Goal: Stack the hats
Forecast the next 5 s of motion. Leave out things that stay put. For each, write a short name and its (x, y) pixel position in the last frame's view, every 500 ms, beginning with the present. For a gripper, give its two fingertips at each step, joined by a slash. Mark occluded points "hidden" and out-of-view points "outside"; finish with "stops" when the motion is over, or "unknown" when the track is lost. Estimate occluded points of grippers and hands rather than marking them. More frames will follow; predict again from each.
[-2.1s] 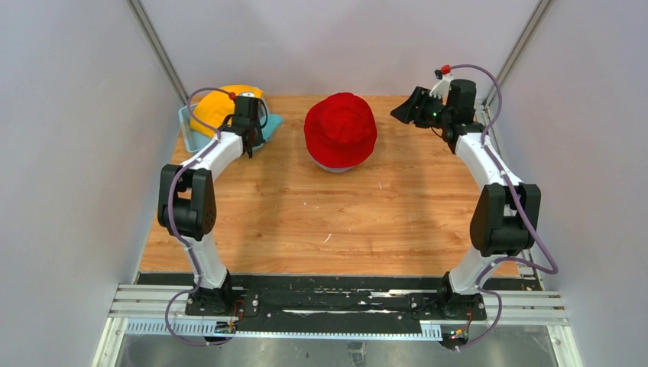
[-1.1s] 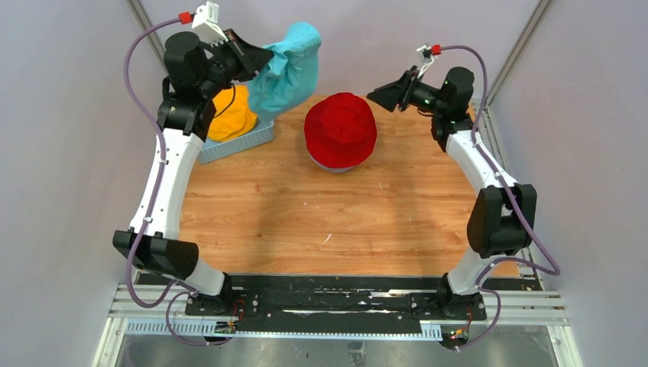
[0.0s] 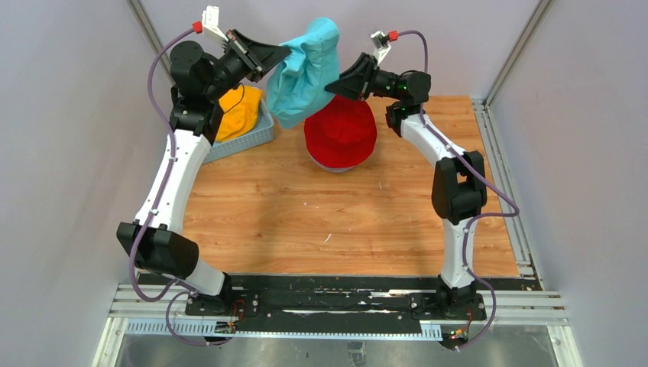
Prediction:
teal bucket hat: (304, 73) (301, 73) (292, 86) (301, 93) (322, 94) (343, 104) (346, 113) (344, 116) stops
robot's left gripper: (289, 49)/(289, 49) (278, 45)/(278, 45) (281, 62)/(281, 62) (283, 67)/(283, 67) (305, 62)/(305, 62) (308, 74)/(318, 66) (287, 95)/(298, 87) (296, 114)/(305, 106) (303, 116)/(310, 109) (309, 121)/(313, 114) (308, 126)/(308, 126)
robot's right gripper: (325, 86)/(324, 84) (321, 77)/(321, 77) (305, 77)/(305, 77) (315, 97)/(316, 97) (341, 92)/(341, 93) (374, 110)/(374, 110) (372, 124)/(372, 124) (368, 130)/(368, 130) stops

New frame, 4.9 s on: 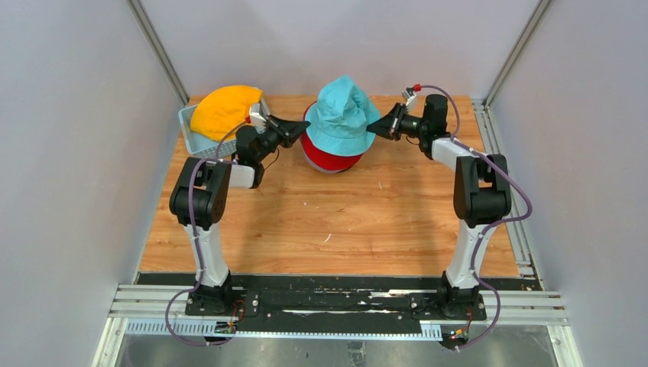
red bucket hat: (335, 133) (334, 133) (333, 131) (332, 128) (333, 122) stops
robot's left gripper: (309, 123)/(309, 123) (304, 130)/(304, 130) (304, 123)/(304, 123) (304, 122)/(304, 122) (310, 102)/(310, 102) (317, 97)/(317, 97) (303, 105)/(306, 102) (270, 105)/(273, 101) (285, 115)/(288, 111) (293, 119)/(295, 115) (293, 122)/(295, 118)
robot's right gripper: (365, 129)/(365, 129) (364, 131)/(364, 131) (358, 147)/(358, 147) (357, 148)/(357, 148) (345, 149)/(345, 149) (341, 155)/(348, 160) (363, 132)/(375, 137) (369, 102)/(378, 107) (368, 95)/(374, 99) (367, 95)/(373, 99) (365, 97)/(370, 102)

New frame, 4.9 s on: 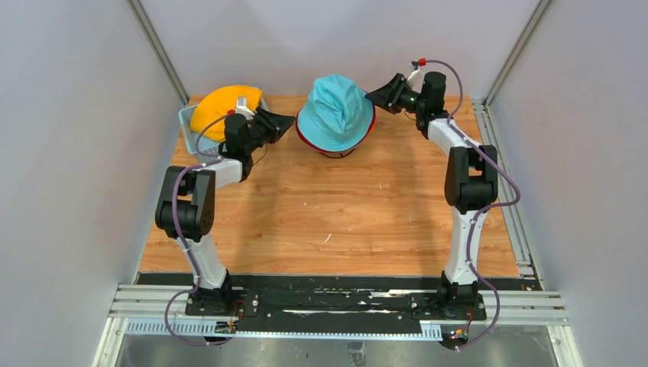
robot's left gripper: (293, 121)/(295, 117) (295, 122)/(297, 118) (301, 127)/(302, 123) (302, 127)/(303, 123) (301, 133)/(303, 129) (302, 129)/(303, 125) (301, 126)/(301, 126) (299, 126)/(299, 126) (298, 114)/(298, 114) (303, 104)/(303, 104) (299, 110)/(300, 106)
robot's right gripper: (365, 97)/(370, 101) (364, 99)/(367, 103) (363, 98)/(365, 101) (363, 98)/(364, 101) (363, 98)/(364, 101) (363, 101)/(363, 101) (363, 101)/(363, 102) (363, 105)/(364, 105) (364, 108)/(364, 108) (366, 115)/(366, 115) (367, 117)/(368, 120)

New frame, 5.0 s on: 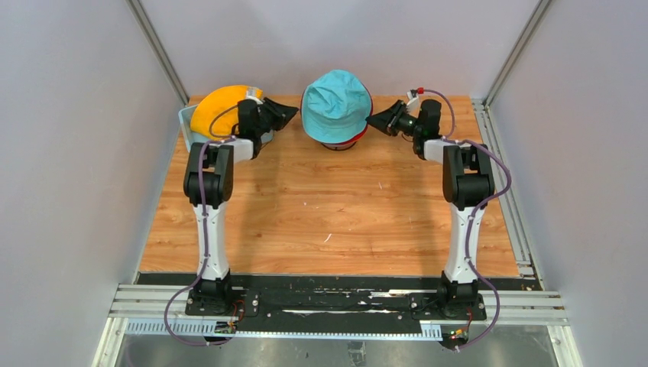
yellow bucket hat: (226, 113) (228, 114) (228, 114) (228, 114) (228, 114) (232, 106) (253, 57) (277, 35) (305, 53) (319, 63) (321, 68)
robot's left gripper: (295, 112)/(296, 108) (254, 75)/(258, 71) (238, 111)/(246, 107) (229, 124)/(245, 119) (227, 129)/(246, 123) (236, 128)/(236, 128) (224, 47)/(224, 47) (278, 41)/(278, 41) (298, 47)/(298, 47) (312, 59)/(312, 59) (311, 60)/(311, 60)
robot's right gripper: (367, 119)/(368, 122) (387, 99)/(394, 103) (373, 100)/(383, 100) (372, 106)/(382, 106) (372, 107)/(381, 107) (372, 107)/(381, 107) (370, 105)/(378, 105) (363, 93)/(366, 91) (355, 79)/(353, 79) (347, 74)/(342, 74) (340, 76)/(339, 76)

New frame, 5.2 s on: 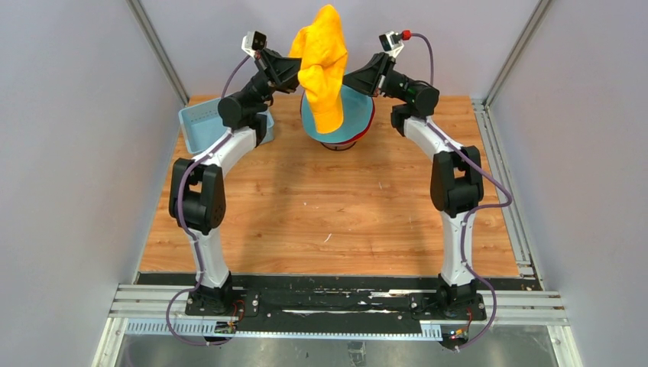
yellow bucket hat: (321, 68) (310, 70) (311, 68) (326, 73) (337, 84) (341, 89) (344, 89) (338, 91) stops
robot's left gripper: (310, 59)/(310, 59) (290, 54)/(290, 54) (295, 55)/(295, 55) (304, 55)/(304, 55) (323, 70)/(323, 70) (326, 69)/(326, 68) (323, 71)/(320, 57) (286, 82)/(284, 69) (297, 106)/(298, 94) (296, 115)/(299, 103) (299, 102)/(300, 101)
robot's right gripper: (340, 78)/(340, 78) (341, 76)/(341, 76) (338, 68)/(338, 68) (359, 72)/(359, 72) (375, 87)/(375, 87) (380, 96)/(380, 96) (388, 102)/(388, 102) (381, 102)/(380, 102) (373, 105)/(373, 105) stops

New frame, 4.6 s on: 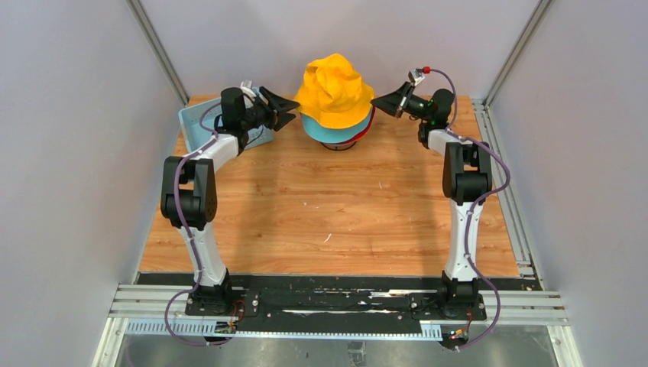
yellow bucket hat: (335, 93) (335, 92) (335, 101) (341, 103) (343, 103) (343, 103) (341, 102) (341, 100) stops
robot's left gripper: (295, 115)/(299, 104) (300, 104)/(300, 104) (304, 126)/(304, 126) (321, 126)/(321, 126) (323, 131)/(323, 131) (322, 130)/(322, 130) (315, 128)/(315, 128) (315, 123)/(315, 123) (313, 123)/(313, 123) (313, 124)/(313, 124) (311, 130)/(313, 127)
robot's right gripper: (371, 101)/(371, 101) (372, 100)/(372, 100) (376, 97)/(376, 97) (381, 102)/(381, 104) (402, 94)/(400, 99) (385, 94)/(382, 99) (381, 102)/(379, 107) (372, 102)/(371, 105) (369, 102)/(369, 102) stops

